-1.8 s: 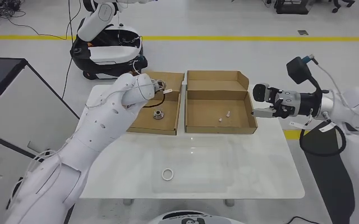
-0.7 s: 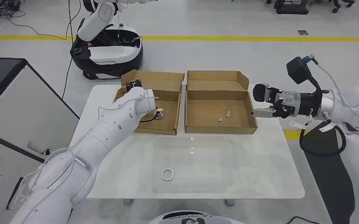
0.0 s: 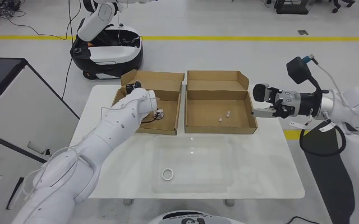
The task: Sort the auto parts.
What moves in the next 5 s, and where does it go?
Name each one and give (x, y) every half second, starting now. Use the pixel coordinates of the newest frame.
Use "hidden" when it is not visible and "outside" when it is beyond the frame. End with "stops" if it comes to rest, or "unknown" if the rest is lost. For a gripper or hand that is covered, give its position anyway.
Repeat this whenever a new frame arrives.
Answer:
robot's left gripper: (141, 111) (142, 100) (142, 100) (144, 103) (151, 110) (166, 116) (168, 118) (169, 120) (169, 133) (166, 143) (169, 149)

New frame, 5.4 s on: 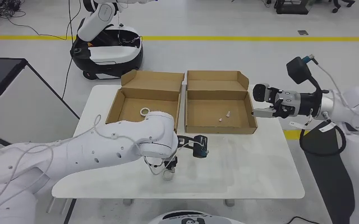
large metal ring: (168, 174) (168, 174) (168, 174) (168, 174) (168, 174) (169, 174) (174, 173) (176, 172) stops
robot's left gripper: (173, 155) (176, 161) (177, 160) (175, 163) (169, 166) (169, 166) (176, 164) stops

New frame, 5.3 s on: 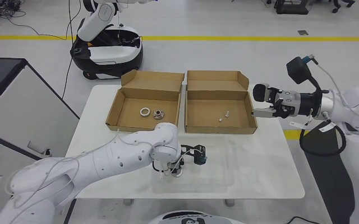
large metal ring: (177, 171) (177, 167) (173, 161) (174, 150) (176, 138) (173, 143) (171, 144) (164, 150) (156, 156) stops
robot's left gripper: (176, 166) (176, 161) (172, 155) (177, 149) (174, 133) (173, 137) (171, 138) (160, 147) stops

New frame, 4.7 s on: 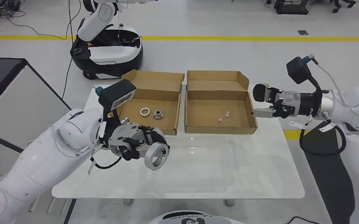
large metal ring: (156, 156) (156, 156) (152, 148) (142, 139) (137, 130) (137, 127) (117, 123) (108, 121) (119, 123) (113, 122) (113, 122)
robot's left gripper: (160, 147) (160, 147) (160, 147) (151, 131) (142, 124) (154, 123) (123, 118) (133, 118) (129, 120) (124, 119) (124, 119)

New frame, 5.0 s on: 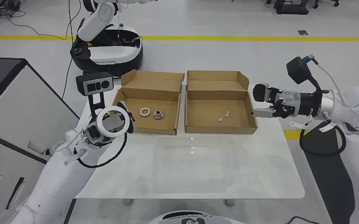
large metal ring: (113, 122) (135, 101) (145, 91) (149, 83) (150, 87) (148, 92) (142, 98) (134, 106) (131, 111) (130, 114) (132, 117)
robot's left gripper: (124, 119) (145, 100) (143, 88) (147, 81) (143, 92) (143, 94) (138, 97) (130, 106) (128, 111) (126, 114) (129, 116)

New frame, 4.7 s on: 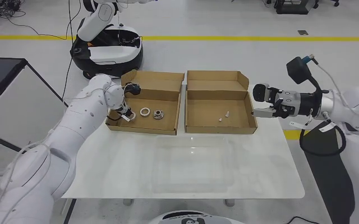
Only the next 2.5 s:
large metal ring: (130, 115) (133, 118) (136, 119) stops
robot's left gripper: (127, 114) (129, 116) (131, 110) (136, 103) (144, 104) (139, 110)

